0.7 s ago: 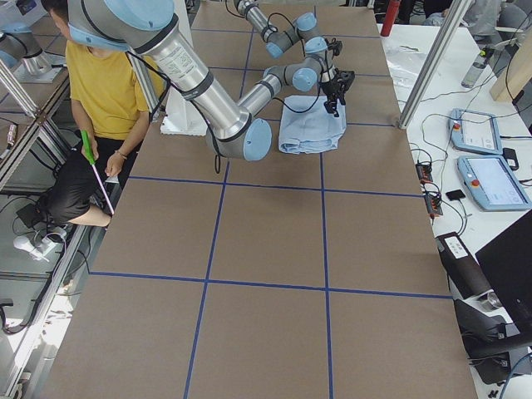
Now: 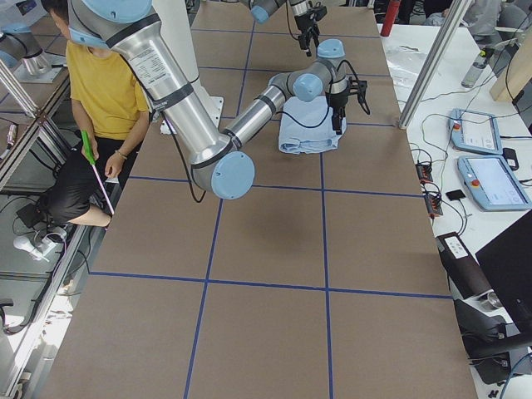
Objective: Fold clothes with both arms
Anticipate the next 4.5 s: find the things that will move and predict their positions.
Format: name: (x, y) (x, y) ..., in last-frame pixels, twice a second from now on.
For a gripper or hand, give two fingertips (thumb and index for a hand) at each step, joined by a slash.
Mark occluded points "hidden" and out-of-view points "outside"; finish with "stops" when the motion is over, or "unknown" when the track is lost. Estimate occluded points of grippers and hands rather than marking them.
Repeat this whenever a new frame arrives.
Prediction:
hand on the left: (97, 158)/(91, 161) (97, 158)/(91, 162) (97, 158)/(91, 162) (97, 158)/(91, 162) (97, 158)/(90, 161) (97, 157)/(90, 159) (97, 156)/(90, 158) (96, 155)/(91, 157) (98, 145)/(92, 149) (100, 134)/(93, 139)
hand on the right: (106, 172)/(109, 177) (106, 172)/(109, 177) (106, 172)/(108, 177) (106, 172)/(108, 177) (106, 172)/(108, 177) (103, 170)/(105, 176) (99, 168)/(101, 174) (96, 166)/(97, 172) (92, 161)/(93, 168) (87, 155)/(89, 164)
robot's left gripper: (317, 48)/(310, 56) (319, 16)/(309, 25) outside outside outside outside outside outside stops
robot's right gripper: (342, 119)/(339, 135) (344, 167)/(349, 188) (320, 224)/(328, 250) (289, 258)/(291, 286) (282, 269)/(281, 299) (287, 266)/(286, 296) (296, 263)/(293, 291) (290, 267)/(286, 295) stops

